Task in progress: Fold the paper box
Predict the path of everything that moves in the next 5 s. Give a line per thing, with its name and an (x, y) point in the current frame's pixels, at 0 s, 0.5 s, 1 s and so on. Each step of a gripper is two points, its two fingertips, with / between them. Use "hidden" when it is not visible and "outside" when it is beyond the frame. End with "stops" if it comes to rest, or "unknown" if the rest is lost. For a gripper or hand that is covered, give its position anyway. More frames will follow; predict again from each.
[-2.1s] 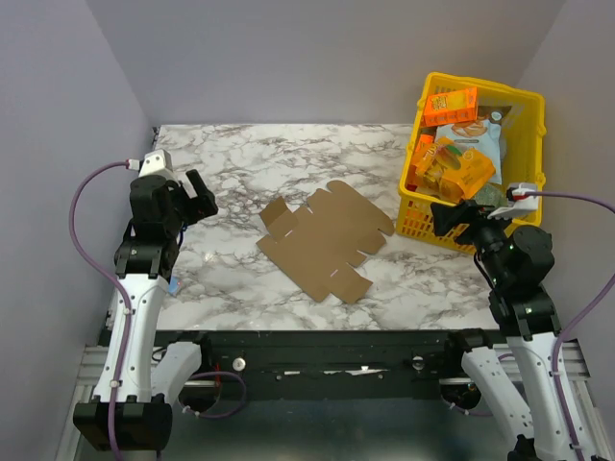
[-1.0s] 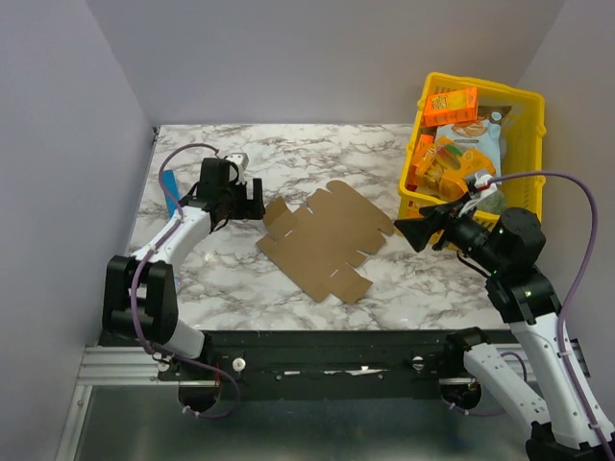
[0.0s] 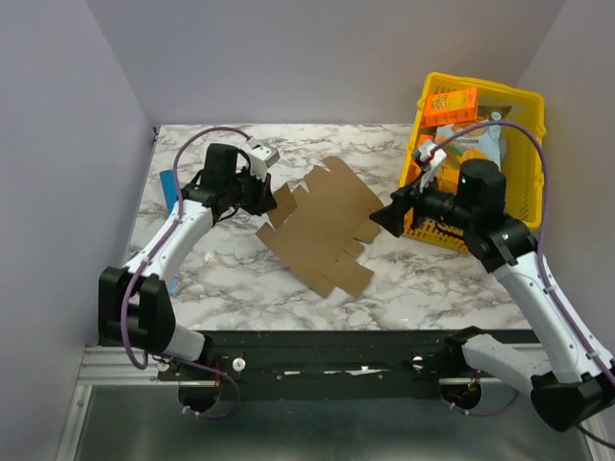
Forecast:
brown cardboard box blank: (323, 226) (330, 239) (338, 250) (344, 252) (347, 250) (359, 253) (386, 231) (387, 235) (380, 234) (365, 230) (358, 241)
robot's left gripper: (277, 204)/(277, 204) (281, 216)/(281, 216) (284, 220)/(284, 220) (288, 223)/(288, 223) (289, 220)/(289, 220) (253, 176)/(275, 194) (280, 191)/(292, 212) (305, 210)/(314, 232) (319, 233)/(319, 233) (316, 217)/(316, 217) (315, 222)/(315, 222)
robot's right gripper: (370, 215)/(389, 195) (323, 195)/(331, 167) (302, 210)/(306, 182) (294, 218)/(294, 204) (293, 217)/(293, 216) (307, 209)/(307, 209) (352, 183)/(352, 183) (365, 176)/(365, 176) (359, 190)/(371, 175) (377, 183)/(403, 156) (360, 157)/(373, 122)

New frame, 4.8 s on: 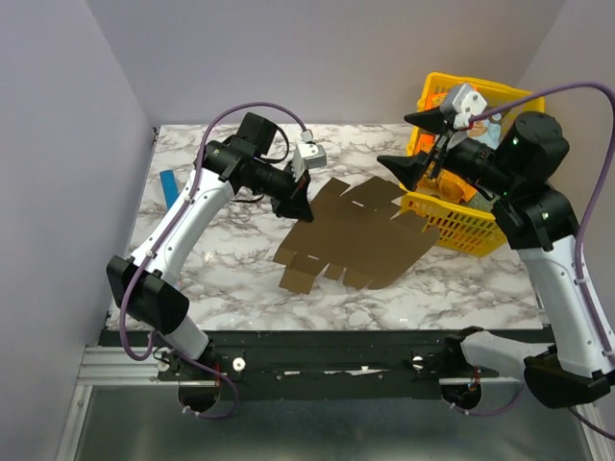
brown cardboard box blank: (357, 235) (359, 249) (363, 262) (366, 271) (365, 266) (359, 268) (349, 264) (344, 255) (343, 255) (343, 255) (350, 254)
robot's left gripper: (314, 218)/(314, 218) (318, 227)/(318, 227) (322, 233)/(322, 233) (327, 234)/(327, 234) (328, 229)/(328, 229) (297, 178)/(315, 200) (254, 213)/(281, 216) (253, 230)/(278, 229) (263, 240)/(281, 239) (278, 239)/(284, 239) (285, 238)/(285, 238)
robot's right gripper: (378, 155)/(402, 118) (346, 185)/(351, 157) (343, 213)/(346, 189) (340, 207)/(341, 199) (342, 210)/(342, 205) (347, 205)/(347, 205) (349, 195)/(349, 195) (354, 189)/(354, 189) (355, 188)/(355, 188) (354, 188)/(354, 188) (349, 199)/(363, 180)

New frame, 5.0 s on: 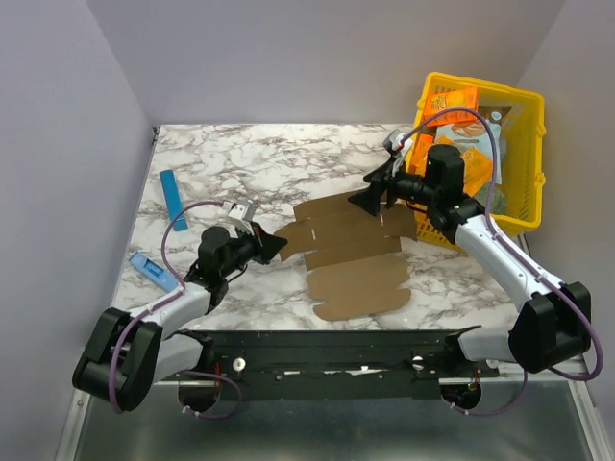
brown cardboard box blank: (351, 254) (357, 255) (355, 256) (355, 257) (354, 259) (349, 261) (343, 256) (336, 256) (328, 258) (326, 250) (328, 250)
robot's left gripper: (286, 239)/(286, 239) (298, 244)/(298, 244) (299, 243)/(299, 243) (300, 242)/(300, 242) (299, 244)/(299, 244) (295, 243)/(295, 243) (266, 216)/(294, 226) (251, 237)/(279, 241) (268, 245)/(287, 247) (269, 240)/(290, 243) (295, 270)/(307, 272)
robot's right gripper: (349, 197)/(363, 178) (344, 196)/(350, 175) (344, 212)/(349, 192) (341, 205)/(346, 188) (341, 209)/(343, 202) (341, 211)/(341, 211) (347, 220)/(347, 220) (342, 211)/(342, 211) (340, 219)/(340, 219) (339, 209)/(339, 209) (335, 209)/(335, 209)

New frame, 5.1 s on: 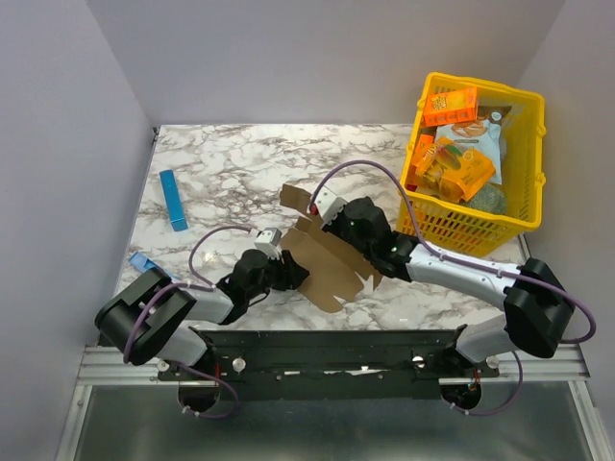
brown cardboard box blank: (329, 250) (331, 262) (330, 266) (332, 264) (332, 266) (332, 266) (332, 266) (333, 267) stops
robot's left gripper: (297, 270)/(309, 271) (302, 269)/(313, 270) (290, 243)/(312, 248) (263, 240)/(287, 241) (274, 207)/(298, 209) (294, 204)/(316, 205) (307, 215)/(324, 215) (313, 217)/(325, 215) (319, 218)/(323, 217) stops
robot's right gripper: (333, 211)/(333, 211) (327, 229)/(327, 229) (326, 232)/(326, 232) (331, 228)/(331, 228) (331, 229)/(331, 229) (331, 229)/(331, 229) (331, 228)/(331, 228) (331, 228)/(331, 228) (335, 229)/(335, 229) (329, 249)/(341, 231) (333, 238)/(351, 221)

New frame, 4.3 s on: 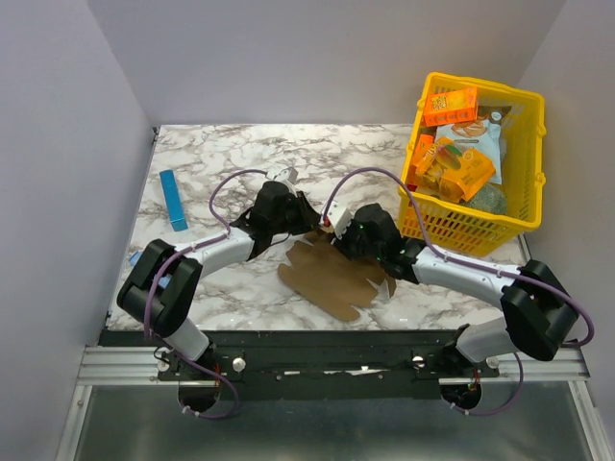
robot's left gripper: (321, 221)/(324, 220) (321, 222)/(324, 221) (320, 221)/(323, 221) (320, 222)/(323, 222) (301, 216)/(323, 217) (289, 219)/(313, 218) (310, 209)/(329, 209) (321, 216)/(327, 216) stops
robot's right gripper: (333, 242)/(340, 231) (325, 243)/(341, 223) (336, 246)/(354, 229) (340, 251)/(356, 234) (344, 246)/(354, 235) (344, 245)/(353, 233) (343, 243)/(352, 232) (338, 252)/(351, 233) (336, 242)/(354, 223) (343, 241)/(361, 226) (348, 243)/(360, 232)

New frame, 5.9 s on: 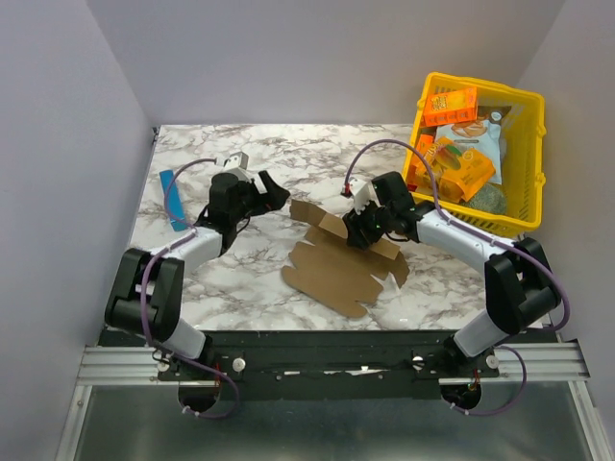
robot's left gripper: (266, 196)/(289, 192) (290, 184)/(308, 183) (301, 203)/(317, 203) (302, 225)/(317, 223) (276, 218)/(300, 216) (293, 236)/(309, 236) (307, 232)/(318, 234) (316, 238)/(324, 239) (323, 239)/(330, 240) (322, 240)/(331, 241) (281, 229)/(305, 229)

